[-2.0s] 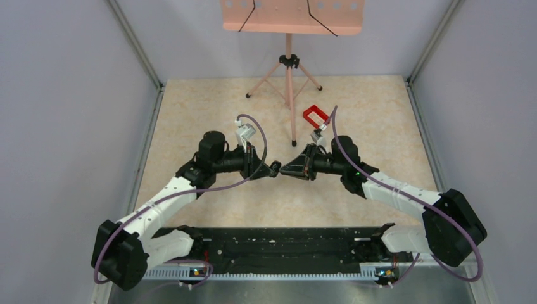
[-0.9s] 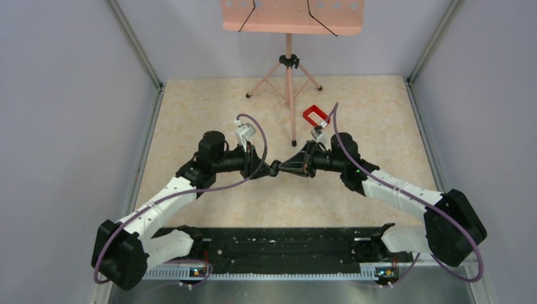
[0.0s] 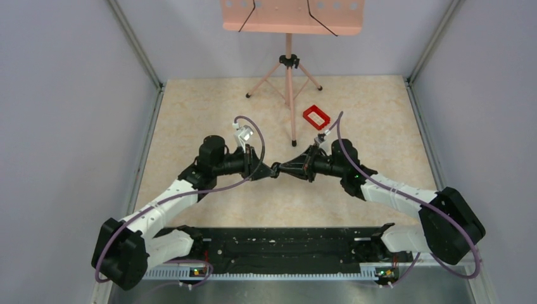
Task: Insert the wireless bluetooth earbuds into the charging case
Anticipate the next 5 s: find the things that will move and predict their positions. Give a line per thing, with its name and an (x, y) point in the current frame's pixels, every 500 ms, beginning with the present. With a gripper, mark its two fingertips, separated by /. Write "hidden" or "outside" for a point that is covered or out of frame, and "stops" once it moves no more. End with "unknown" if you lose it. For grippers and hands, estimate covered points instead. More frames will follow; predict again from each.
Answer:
black earbud charging case: (275, 170) (279, 171) (282, 174) (283, 177) (284, 180) (284, 182) (283, 184) (283, 184) (284, 184) (284, 183) (287, 179)
small black earbud: (278, 169) (281, 171) (284, 172) (286, 175) (287, 178) (286, 181) (286, 183) (285, 184) hidden hidden hidden
robot's left gripper: (273, 171)/(275, 172) (277, 172)/(279, 173) (281, 177)/(282, 176) (281, 178)/(283, 178) (282, 180)/(284, 180) stops
robot's right gripper: (281, 167)/(282, 168) (283, 169)/(284, 170) (288, 173)/(288, 174) (290, 175)/(291, 175) (290, 177)/(292, 178) (290, 181)/(292, 181) (290, 183)/(292, 182) (288, 183)/(291, 182) (285, 181)/(291, 179) (284, 183)/(297, 177) (283, 161)/(302, 157)

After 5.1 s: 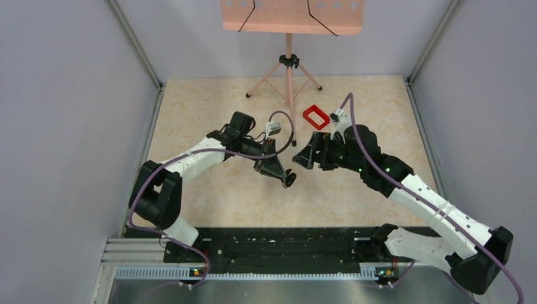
black earbud charging case: (289, 178) (283, 150) (282, 143) (282, 143) (282, 143) (282, 141) (282, 142) (282, 142) (281, 143) (286, 149) (306, 167)
robot's left gripper: (285, 177)/(286, 176) (279, 148)/(278, 147) (277, 143)/(276, 141) (277, 143)/(276, 141) (277, 143)/(276, 141) (277, 143)/(276, 142) (278, 144)/(277, 142) (278, 144)/(277, 143) (278, 146)/(275, 142) (272, 134)/(277, 132) (246, 139)/(263, 140)
robot's right gripper: (294, 158)/(311, 157) (306, 155)/(313, 160) (305, 142)/(304, 145) (293, 143)/(288, 146) (287, 142)/(280, 145) (295, 144)/(286, 142) (291, 145)/(286, 142) (282, 143)/(282, 142) (281, 144)/(281, 144) (286, 148)/(287, 148) (307, 167)/(310, 168)

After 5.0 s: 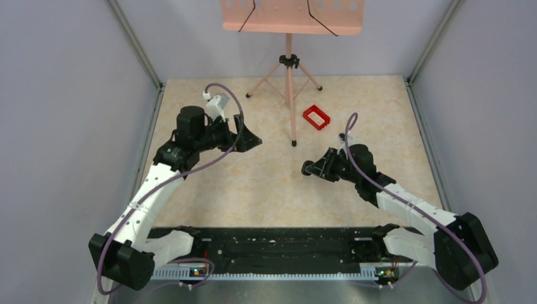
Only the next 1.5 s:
black earbud charging case: (308, 168) (310, 174) (302, 180) (300, 181)
robot's left gripper: (244, 140)/(261, 140) (219, 140)/(242, 140) stops
robot's right gripper: (307, 168)/(310, 169) (309, 174)/(313, 175) (309, 175)/(324, 178) (330, 143)/(356, 149)

